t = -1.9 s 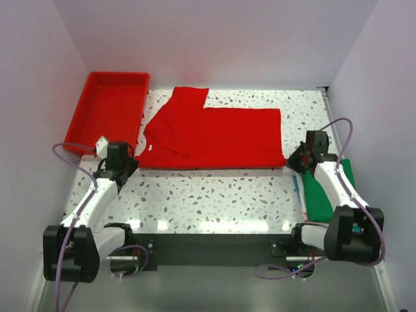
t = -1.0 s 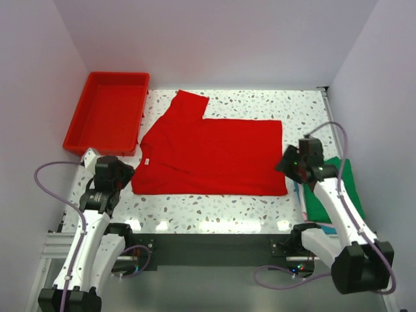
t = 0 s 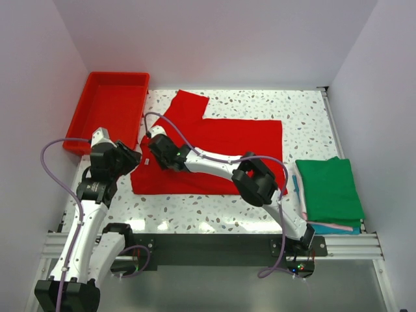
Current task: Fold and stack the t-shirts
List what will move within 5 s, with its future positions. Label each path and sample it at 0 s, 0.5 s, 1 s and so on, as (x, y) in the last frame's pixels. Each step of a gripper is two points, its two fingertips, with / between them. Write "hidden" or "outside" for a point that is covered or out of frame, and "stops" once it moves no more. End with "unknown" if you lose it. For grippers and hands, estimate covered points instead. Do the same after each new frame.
robot's left gripper: (133, 158)/(139, 154) (133, 159)/(140, 155) (134, 159)/(140, 155) (134, 159)/(140, 155) (134, 159)/(140, 155) (134, 160)/(140, 156) (133, 164)/(139, 160) (135, 177)/(140, 173) (135, 181)/(139, 177) (134, 183)/(138, 180) (133, 186)/(139, 182)
robot's right gripper: (162, 161)/(167, 159) (157, 158)/(161, 156) (157, 159)/(161, 157) (157, 159)/(161, 157) (159, 160)/(161, 159) (160, 159)/(160, 158) (163, 157)/(163, 157) (172, 150)/(172, 150) (179, 146)/(179, 146) (186, 146)/(187, 146) (189, 139)/(201, 137)

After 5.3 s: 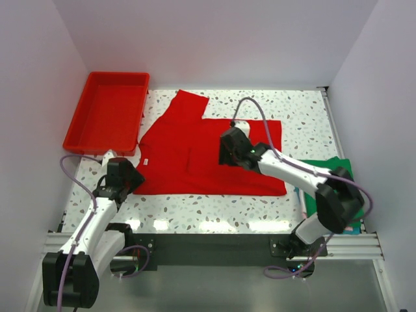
red t-shirt: (207, 152) (207, 152) (207, 152) (207, 152) (207, 153) (205, 156) (205, 161) stops
robot's left gripper: (133, 184)/(142, 176) (135, 190)/(142, 182) (132, 195)/(140, 186) (135, 189)/(136, 189) (133, 185)/(133, 185) (129, 181)/(129, 181) (120, 182)/(132, 167) (154, 108)/(169, 104) (164, 101)/(177, 102) (169, 105)/(180, 105) (174, 104)/(179, 104)
robot's right gripper: (222, 159)/(236, 159) (263, 180)/(280, 187) (273, 185)/(288, 195) (274, 186)/(284, 192) (277, 189)/(277, 189) (281, 191)/(281, 191) (272, 180)/(292, 192) (247, 137)/(264, 142) (251, 128)/(268, 132) (264, 131)/(279, 136) (267, 131)/(281, 136)

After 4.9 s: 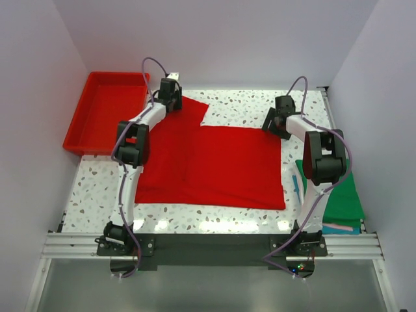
red t-shirt: (205, 161) (205, 161) (205, 161) (205, 161) (204, 160) (206, 166) (206, 174) stops
robot's left gripper: (173, 103)/(180, 104) (176, 103)/(178, 103) (176, 103)/(177, 103) (176, 96)/(176, 96) (169, 93)/(169, 93) (159, 110)/(159, 110) (150, 135)/(150, 135) (145, 147)/(145, 147) (139, 164)/(147, 159) (152, 162)/(156, 160) (152, 173)/(153, 172)
robot's right gripper: (267, 131)/(281, 136) (269, 129)/(283, 134) (275, 130)/(279, 132) (277, 130)/(277, 130) (280, 127)/(280, 127) (282, 140)/(282, 140) (283, 153)/(283, 153) (282, 162)/(282, 162) (276, 168)/(283, 173) (269, 162)/(276, 165) (264, 178)/(270, 181)

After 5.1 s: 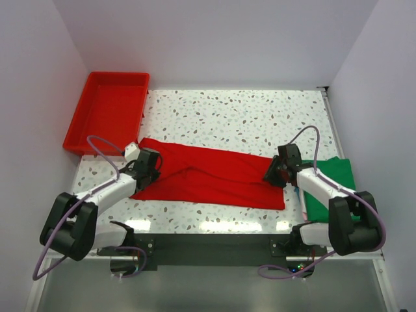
red t-shirt: (205, 176) (208, 169) (210, 163) stops
robot's left gripper: (151, 175)/(152, 174) (160, 157)/(161, 157) (181, 119)/(195, 117) (185, 102)/(200, 100) (172, 152)/(177, 150) (162, 154)/(168, 152) (162, 161)/(168, 159) (163, 164)/(170, 163) stops
robot's right gripper: (263, 179)/(270, 182) (260, 182)/(266, 186) (228, 209)/(235, 211) (223, 182)/(234, 183) (208, 125)/(213, 126) (206, 117)/(210, 118) (208, 114)/(212, 115) (208, 114)/(212, 115) (209, 114)/(213, 115) (211, 115)/(211, 115) (206, 115)/(206, 115)

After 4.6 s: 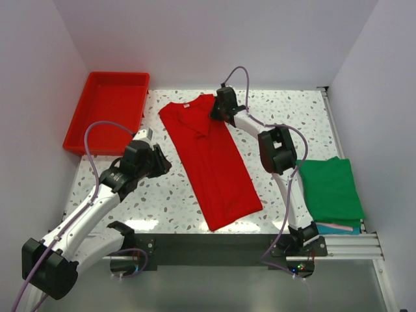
red t-shirt: (211, 161) (211, 161) (211, 161) (211, 161) (211, 161) (211, 161) (211, 161) (211, 161) (210, 160) (204, 162) (200, 164)
robot's left gripper: (163, 166)/(170, 164) (163, 167)/(170, 166) (163, 168)/(170, 167) (163, 170)/(170, 169) (162, 172)/(170, 170) (163, 174)/(170, 172) (170, 184)/(179, 181) (191, 199)/(201, 196) (201, 191)/(205, 189) (169, 178)/(175, 174) (166, 198)/(179, 194)
robot's right gripper: (211, 115)/(211, 115) (203, 114)/(203, 114) (186, 121)/(186, 121) (182, 134)/(182, 134) (181, 134)/(181, 134) (183, 139)/(184, 139) (198, 134)/(207, 135) (246, 184)/(256, 184) (249, 193)/(257, 193) (222, 208)/(229, 207) (226, 210)/(234, 209)

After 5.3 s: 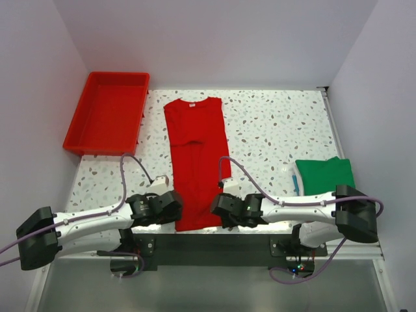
robot's left gripper: (169, 216)/(180, 214) (175, 219)/(179, 218) (179, 220)/(179, 220) (179, 220)/(179, 220) (179, 220)/(179, 220) (179, 220)/(179, 220) (179, 221)/(179, 221) (179, 222)/(179, 222) (178, 222)/(178, 222) (176, 223)/(179, 222) (167, 227)/(177, 225)
robot's right gripper: (224, 220)/(231, 218) (227, 222)/(230, 221) (237, 224)/(237, 224) (228, 220)/(234, 218) (225, 221)/(230, 220) (230, 220)/(231, 220) (235, 221)/(236, 221) (236, 222)/(238, 222) (242, 223)/(242, 223) (239, 226)/(248, 225) (237, 215)/(248, 215)

